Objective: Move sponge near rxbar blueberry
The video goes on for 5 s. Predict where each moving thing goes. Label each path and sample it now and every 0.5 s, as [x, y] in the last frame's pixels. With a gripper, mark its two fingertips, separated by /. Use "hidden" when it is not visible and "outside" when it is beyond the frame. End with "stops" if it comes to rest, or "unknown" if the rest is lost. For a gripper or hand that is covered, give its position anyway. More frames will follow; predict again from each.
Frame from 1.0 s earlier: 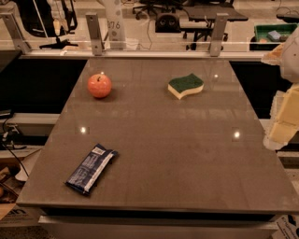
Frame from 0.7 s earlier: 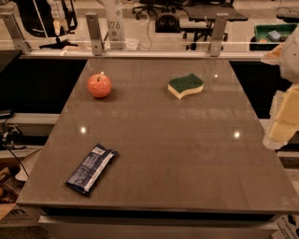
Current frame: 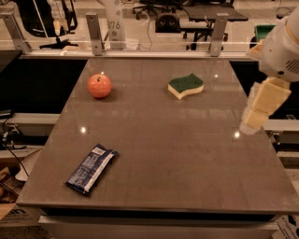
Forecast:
green and yellow sponge: [186, 86] [186, 86] [186, 86] [186, 86] [186, 86] [186, 86] [186, 86] [186, 86] [185, 85] [179, 87] [170, 88]
robot gripper: [247, 131]/[246, 115] [233, 121]/[233, 106] [220, 111]/[220, 97] [209, 104]/[210, 91] [202, 101]/[204, 88] [196, 98]/[198, 85] [190, 97]/[192, 84] [185, 97]/[188, 82] [181, 95]/[186, 81] [177, 93]/[180, 84] [171, 93]/[173, 84]

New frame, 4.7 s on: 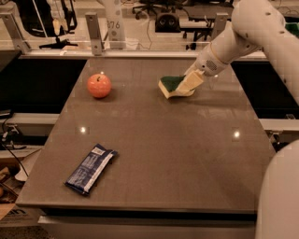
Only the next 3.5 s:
green and yellow sponge: [177, 86] [167, 88] [155, 95] [139, 107] [124, 119] [111, 131] [106, 140] [107, 143]
robot gripper: [176, 92]/[178, 83] [168, 94]/[170, 84] [157, 101]/[158, 90] [142, 115]/[142, 102] [128, 128]/[128, 113] [116, 141]/[116, 124] [111, 150]/[110, 133] [112, 153]/[111, 136]

